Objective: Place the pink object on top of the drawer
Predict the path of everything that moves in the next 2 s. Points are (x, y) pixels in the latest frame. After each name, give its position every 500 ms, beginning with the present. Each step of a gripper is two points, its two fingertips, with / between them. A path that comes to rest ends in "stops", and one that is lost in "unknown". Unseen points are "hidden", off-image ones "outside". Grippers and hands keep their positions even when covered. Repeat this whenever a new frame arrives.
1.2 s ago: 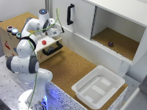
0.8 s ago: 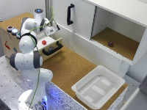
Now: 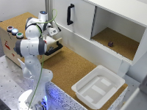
small pinkish-red cube: (44, 42) hidden hidden hidden (40, 31)
gripper: (46, 36)/(40, 39) (48, 38)/(42, 41) (47, 39)/(42, 41) (46, 39)/(44, 40) (42, 30)/(40, 31)

